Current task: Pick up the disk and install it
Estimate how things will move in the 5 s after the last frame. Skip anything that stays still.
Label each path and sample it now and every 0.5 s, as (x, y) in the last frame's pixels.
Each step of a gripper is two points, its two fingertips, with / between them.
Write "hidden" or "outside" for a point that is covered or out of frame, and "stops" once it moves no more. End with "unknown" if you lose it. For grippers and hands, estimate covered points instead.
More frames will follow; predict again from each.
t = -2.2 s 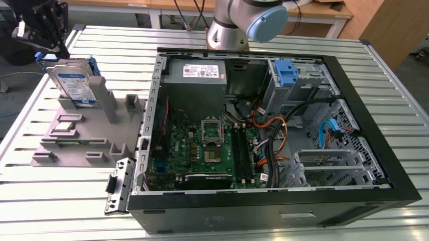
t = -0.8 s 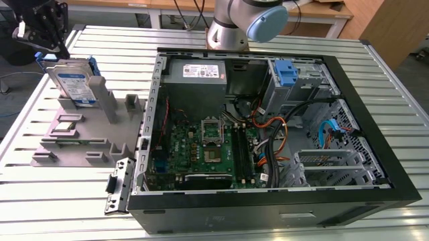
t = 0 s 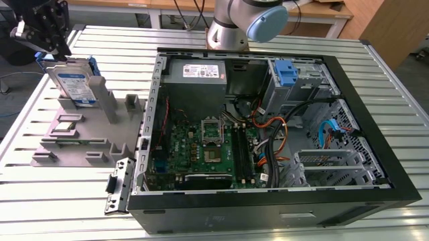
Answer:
gripper: (66, 59)/(63, 63) (68, 55)/(61, 65) (69, 53)/(59, 66) (69, 54)/(60, 67) (69, 55)/(61, 68) (69, 57)/(63, 70) (69, 59)/(64, 72) (70, 60)/(65, 73) stops

